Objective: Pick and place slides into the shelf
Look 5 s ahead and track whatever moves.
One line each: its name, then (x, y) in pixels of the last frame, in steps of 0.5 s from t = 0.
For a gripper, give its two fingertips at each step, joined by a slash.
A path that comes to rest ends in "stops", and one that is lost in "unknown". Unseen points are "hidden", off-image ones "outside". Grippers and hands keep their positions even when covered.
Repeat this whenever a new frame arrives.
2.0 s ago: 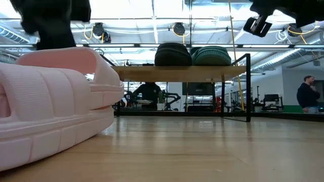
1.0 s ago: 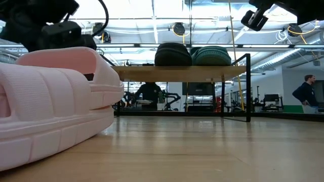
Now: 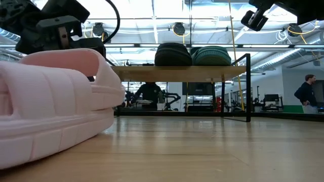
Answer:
nested pair of pink slides: (55, 105) (54, 105) (58, 104) (75, 9) (97, 13) (118, 12) (127, 20) (127, 38) (126, 47) (128, 48) (130, 51)
robot's left gripper: (98, 102)/(96, 93) (100, 83)/(100, 82) (115, 46)/(114, 45) (113, 7)/(113, 6) outside (118, 2)/(118, 1) (128, 15)/(128, 15) (133, 36)/(133, 35) (134, 35)/(134, 35) (138, 43)/(138, 43) (139, 52)/(139, 52)

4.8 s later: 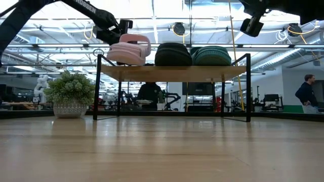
robot's left gripper: (140, 49)/(140, 48) (139, 54)/(139, 53) (143, 50)/(143, 49) (142, 54)/(142, 54) (144, 60)/(144, 60) (141, 69)/(141, 69) (140, 71)/(141, 68) (137, 75)/(140, 67) (135, 64)/(138, 55) (127, 30)/(129, 20) outside

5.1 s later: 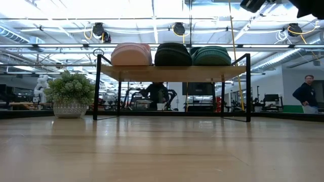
robot's left gripper: outside outside (105, 11)/(107, 4) (121, 21)/(123, 29) (126, 37)/(128, 46) (128, 42)/(131, 51) (130, 52)/(132, 58) (132, 54)/(133, 56) (133, 53)/(133, 53) (131, 49)/(131, 49) (129, 49)/(129, 49)

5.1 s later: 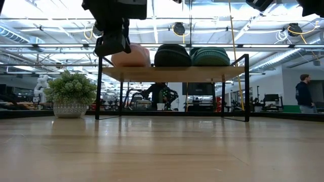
robot's left gripper: (129, 50)/(129, 50) (128, 52)/(128, 52) (126, 55)/(126, 56) (122, 56)/(122, 59) (121, 54)/(121, 58) (121, 54)/(121, 58) (119, 55)/(119, 58) (118, 55)/(118, 58) (117, 54)/(117, 57) (118, 47)/(119, 49) (117, 51)/(117, 52)

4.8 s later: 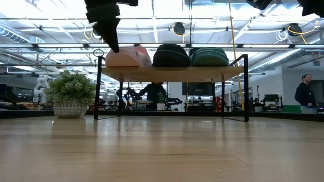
robot's left gripper: (117, 50)/(118, 51) (116, 52)/(116, 53) (115, 35)/(115, 34) (78, 2)/outside outside outside outside outside outside outside (40, 11)/(39, 8)

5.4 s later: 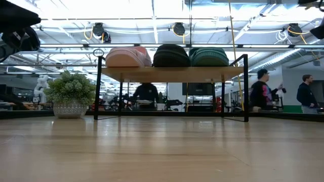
robot's left gripper: (39, 18)/(37, 15) (56, 29)/(55, 26) (85, 27)/(84, 25) (81, 42)/(80, 40) (82, 49)/(81, 47) (81, 53)/(81, 51) (81, 56)/(80, 54) (80, 56)/(79, 54) (79, 52)/(78, 50) stops
robot's right gripper: outside outside outside outside outside (284, 5)/(276, 10) (271, 19)/(265, 24) (279, 13)/(272, 18) (285, 23)/(277, 29) (300, 21)/(290, 27) (300, 21)/(290, 27)

